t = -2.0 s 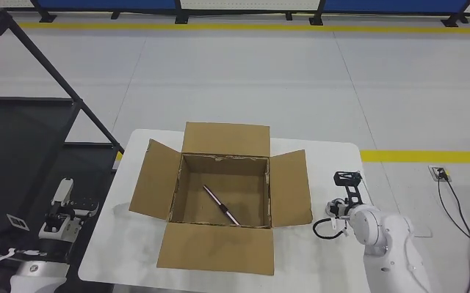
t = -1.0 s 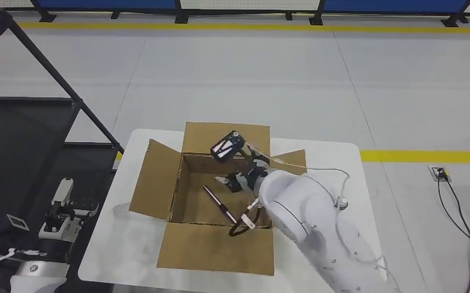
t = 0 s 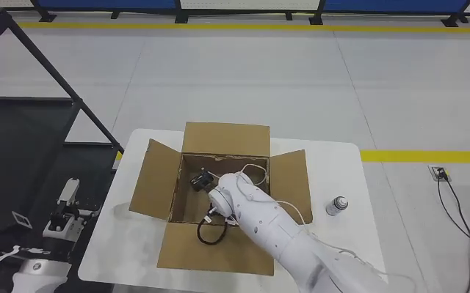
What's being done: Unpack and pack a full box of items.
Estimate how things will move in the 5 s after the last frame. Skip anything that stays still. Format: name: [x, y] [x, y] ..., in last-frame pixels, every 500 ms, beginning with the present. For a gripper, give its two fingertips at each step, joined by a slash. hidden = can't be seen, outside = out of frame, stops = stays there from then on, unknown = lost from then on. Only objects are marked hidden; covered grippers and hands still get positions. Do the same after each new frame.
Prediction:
shiny metal rod: [222, 206] [222, 206] [222, 206] [215, 199] [209, 192] [205, 185] [253, 170] [313, 185] [357, 226] stops
robot's left gripper: [91, 200]/[73, 179] [103, 200]/[96, 182] [101, 199]/[92, 180] stops
robot's right gripper: [206, 216]/[233, 195] [214, 213]/[228, 202] [218, 212]/[229, 204] [222, 206]/[222, 205] [204, 192]/[205, 191] [199, 180]/[200, 180] [218, 173]/[219, 172] [325, 175]/[326, 175] [356, 234]/[357, 234] [351, 229]/[352, 230] [352, 225]/[353, 226]

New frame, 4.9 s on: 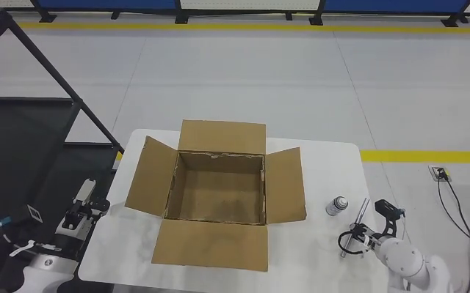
open cardboard box: [217, 194] [217, 194] [217, 194] [217, 194] [217, 194] [215, 194] [210, 194] [205, 193] stops
robot's right gripper: [353, 226]/[354, 227] [344, 218]/[359, 228] [348, 198]/[370, 209] [289, 185]/[319, 182] [279, 185]/[304, 183] [267, 188]/[294, 186] [259, 193]/[288, 189] [254, 193]/[284, 189] [275, 188]/[308, 185] [290, 192]/[326, 189] [329, 194]/[373, 205]

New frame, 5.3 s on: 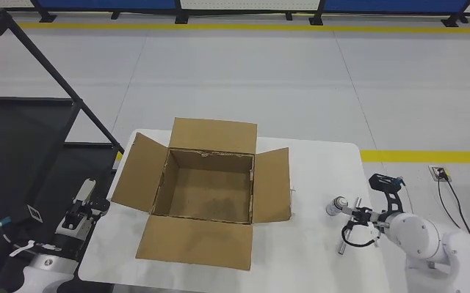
shiny metal rod: [350, 226] [350, 226] [350, 226] [350, 226] [350, 226] [350, 226] [322, 210] [287, 190] [252, 171] [216, 170] [217, 172]
robot's right gripper: [340, 208]/[384, 219] [337, 213]/[381, 222] [339, 219]/[382, 229] [342, 222]/[370, 232] [344, 223]/[361, 229] [345, 223]/[354, 227] [357, 212]/[358, 213] [347, 173]/[349, 173] [259, 159]/[260, 159] [215, 163]/[217, 162] [215, 163]/[217, 163]

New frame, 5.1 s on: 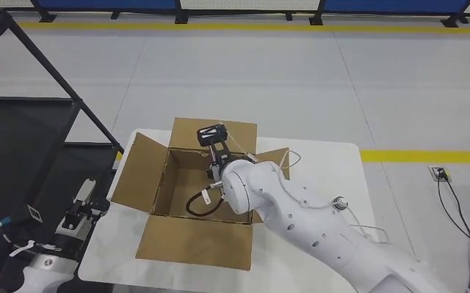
shiny metal rod: [217, 173] [210, 183] [210, 197] [212, 200] stops
robot's right gripper: [215, 164]/[216, 164] [199, 177]/[200, 176] [209, 199]/[210, 198] [209, 199]/[209, 198] [208, 199]/[210, 198] [196, 211]/[223, 184] [180, 202]/[208, 172] [193, 212]/[232, 177] [313, 215]/[370, 217] [320, 207]/[365, 217] [320, 198]/[357, 210]

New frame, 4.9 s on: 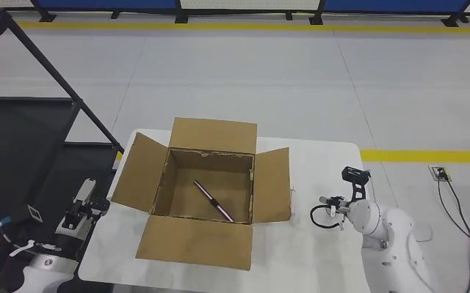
small spray can: [337, 206] [324, 184] [312, 163] hidden hidden hidden hidden hidden hidden [217, 181] [217, 181]
robot's right gripper: [319, 198]/[358, 210] [332, 202]/[342, 205] [320, 168]/[333, 169] [212, 157]/[224, 150] [206, 180]/[215, 174] [210, 182]/[218, 177] [203, 188]/[224, 175] [185, 182]/[218, 161] [170, 182]/[209, 155] [281, 186]/[335, 182] [284, 214]/[326, 212]

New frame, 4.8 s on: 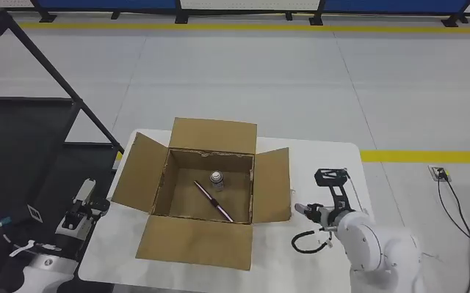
white sealant tube: [288, 198] [288, 198] hidden hidden hidden [305, 190] [255, 160] [241, 168] [236, 185] [237, 195] [239, 196]
robot's right gripper: [293, 206]/[339, 206] [273, 214]/[315, 214] [278, 205]/[302, 207] [279, 204]/[298, 205] [279, 206]/[297, 207] [300, 192]/[309, 194] [261, 162]/[272, 159] [220, 182]/[228, 178] [225, 195]/[233, 191] [221, 196]/[239, 189] [207, 184]/[235, 173]

